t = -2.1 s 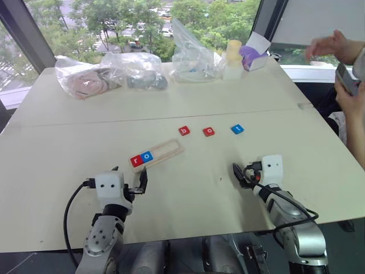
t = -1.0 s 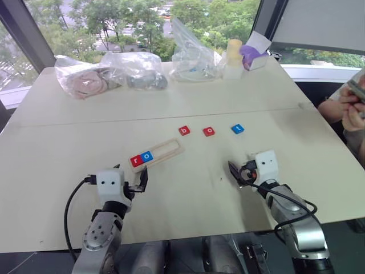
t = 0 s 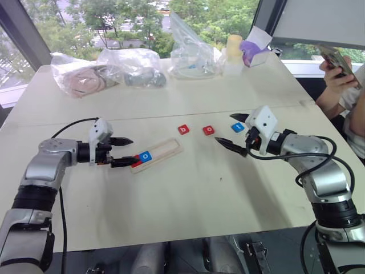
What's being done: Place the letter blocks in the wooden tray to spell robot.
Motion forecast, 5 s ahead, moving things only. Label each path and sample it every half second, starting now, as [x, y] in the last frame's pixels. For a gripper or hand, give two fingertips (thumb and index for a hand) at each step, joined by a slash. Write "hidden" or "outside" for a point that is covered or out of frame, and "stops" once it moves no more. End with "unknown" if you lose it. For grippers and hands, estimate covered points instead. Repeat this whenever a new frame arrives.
wooden tray: [156, 155] [156, 155] [156, 155] [157, 156] [165, 164] [180, 179] [184, 186] [181, 187] stops
red letter r block: [136, 161] [136, 161] [136, 161] [138, 162] [148, 168] [161, 180] [164, 185] [161, 186] stops
blue letter o block: [147, 156] [147, 156] [147, 156] [149, 157] [161, 164] [174, 178] [178, 184] [175, 185] stops
red letter b block: [184, 130] [184, 130] [184, 130] [184, 130] [184, 130] [184, 130] [184, 130] [184, 130] [184, 130] [185, 134] [203, 153]
smartphone: [340, 66] [332, 59] [327, 59] [327, 66] [333, 68] [335, 68] [331, 68] [324, 67] [320, 69] stops
left gripper: [133, 142]/[141, 160] [140, 152]/[145, 170] [140, 151]/[147, 171] [141, 153]/[148, 172] [147, 161]/[154, 179] [161, 171]/[164, 193] [165, 176]/[167, 199] [157, 177]/[159, 204] [136, 184]/[142, 212] [130, 173]/[141, 198] [133, 169]/[143, 194]
right gripper: [214, 137]/[229, 115] [214, 141]/[229, 119] [213, 140]/[229, 118] [212, 141]/[227, 119] [211, 141]/[227, 118] [210, 140]/[226, 118] [210, 140]/[225, 118] [196, 140]/[211, 119] [177, 132]/[190, 117] [177, 143]/[181, 130] [197, 159]/[202, 148]
human hand on the left: [347, 56]/[326, 63] [341, 58]/[319, 56] [335, 56]/[316, 56] [333, 56]/[312, 62] [337, 58]/[319, 64] [342, 62]/[321, 65] [335, 58]/[319, 65] [326, 56]/[311, 63] [321, 59]/[305, 65] [316, 54]/[302, 67] [319, 56]/[304, 66]
human hand on the right: outside outside outside [337, 117]/[330, 121] [341, 122]/[334, 124] [344, 125]/[338, 127] [344, 125]/[338, 127] [340, 121]/[333, 124] [338, 120]/[332, 122] stops

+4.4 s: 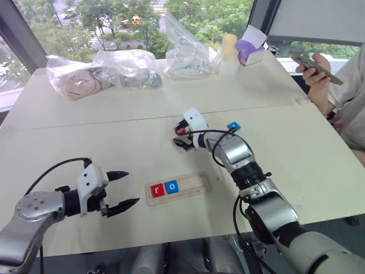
red letter b block: [181, 130] [199, 149] [218, 167] [228, 180] [228, 181] [228, 181] [218, 178] [190, 183] [187, 183] stops
smartphone: [316, 68] [318, 68] [321, 69] [321, 68] [323, 68] stops
left gripper: [129, 174]/[140, 199] [133, 169]/[143, 195] [136, 165]/[146, 191] [140, 154]/[149, 180] [141, 155]/[150, 181] [142, 156]/[151, 182] [142, 159]/[151, 184] [145, 161]/[154, 188] stops
right gripper: [173, 139]/[176, 126] [193, 156]/[198, 144] [214, 173]/[219, 163] [225, 185]/[231, 175] [227, 188]/[230, 172] [230, 192]/[228, 170] [220, 186]/[217, 170] [192, 190]/[190, 176] [190, 189]/[188, 175] [189, 169]/[192, 152] [191, 141]/[199, 120]
human hand on the left: [316, 54]/[301, 67] [318, 55]/[304, 66] [320, 56]/[306, 66] [321, 58]/[307, 65] [326, 58]/[309, 65] [330, 57]/[310, 65] [330, 60]/[310, 65] [331, 61]/[313, 66] [328, 60]/[312, 66] stops

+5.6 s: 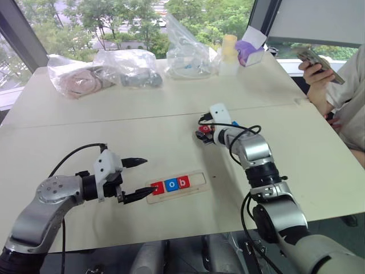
red letter o block: [205, 130] [210, 138] [237, 166] [238, 168] [237, 168] [224, 173] [204, 179] [199, 179] [198, 180] [197, 180] [195, 180]
left gripper: [148, 160]/[157, 187] [150, 160]/[160, 187] [155, 159]/[164, 186] [157, 157]/[165, 184] [158, 158]/[167, 186] [157, 161]/[165, 188] [156, 162]/[164, 189] [156, 160]/[165, 188] [158, 158]/[167, 186] [160, 158]/[169, 186] [162, 159]/[171, 186]
right gripper: [196, 132]/[203, 120] [205, 140]/[210, 132] [229, 169]/[239, 160] [226, 174]/[236, 159] [235, 182]/[235, 161] [224, 180]/[223, 167] [204, 186]/[202, 173] [198, 189]/[196, 172] [201, 188]/[198, 164] [205, 181]/[204, 155] [201, 179]/[201, 154]
human hand on the left: [323, 59]/[306, 63] [330, 59]/[313, 66] [328, 61]/[311, 66] [329, 61]/[312, 66] [329, 59]/[312, 65] [329, 57]/[313, 66] [328, 58]/[312, 68] [320, 58]/[305, 70] [317, 59]/[302, 71] [320, 59]/[306, 68] [322, 58]/[310, 67]

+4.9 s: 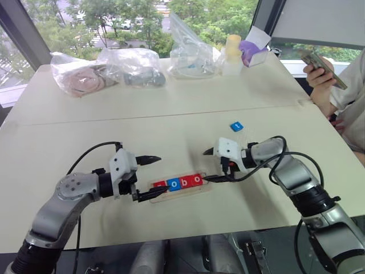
blue letter t block: [237, 127] [237, 127] hidden [237, 127] [235, 127] [243, 161] [242, 171] [241, 173] [240, 175] [219, 176] [206, 177]
left gripper: [162, 159]/[171, 186] [161, 160]/[171, 187] [161, 160]/[170, 187] [161, 156]/[171, 184] [163, 152]/[172, 180] [167, 152]/[176, 180] [164, 154]/[174, 181] [162, 156]/[172, 184] [160, 159]/[169, 186] stops
right gripper: [202, 179]/[202, 154] [196, 180]/[197, 156] [209, 154]/[214, 131] [232, 124]/[245, 109] [227, 127]/[239, 119] [234, 161]/[246, 155] [236, 173]/[245, 166] [238, 177]/[241, 167] [240, 182]/[238, 169] [219, 183]/[217, 170] [206, 184]/[205, 171]

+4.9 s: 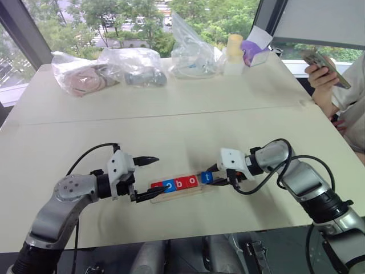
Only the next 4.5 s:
left gripper: [160, 159]/[169, 187] [160, 160]/[169, 187] [162, 156]/[172, 184] [164, 156]/[174, 183] [164, 156]/[174, 183] [163, 155]/[173, 183] [164, 154]/[173, 181] [164, 155]/[174, 182] [161, 158]/[171, 185] [152, 163]/[160, 190]
right gripper: [206, 184]/[205, 171] [205, 184]/[204, 171] [206, 184]/[204, 163] [212, 179]/[210, 153] [212, 173]/[210, 148] [208, 174]/[206, 149] [208, 171]/[204, 146] [207, 174]/[205, 149] [207, 178]/[205, 152] [215, 187]/[212, 157]
human hand on the left: [326, 56]/[314, 67] [328, 60]/[314, 67] [329, 61]/[314, 67] stops

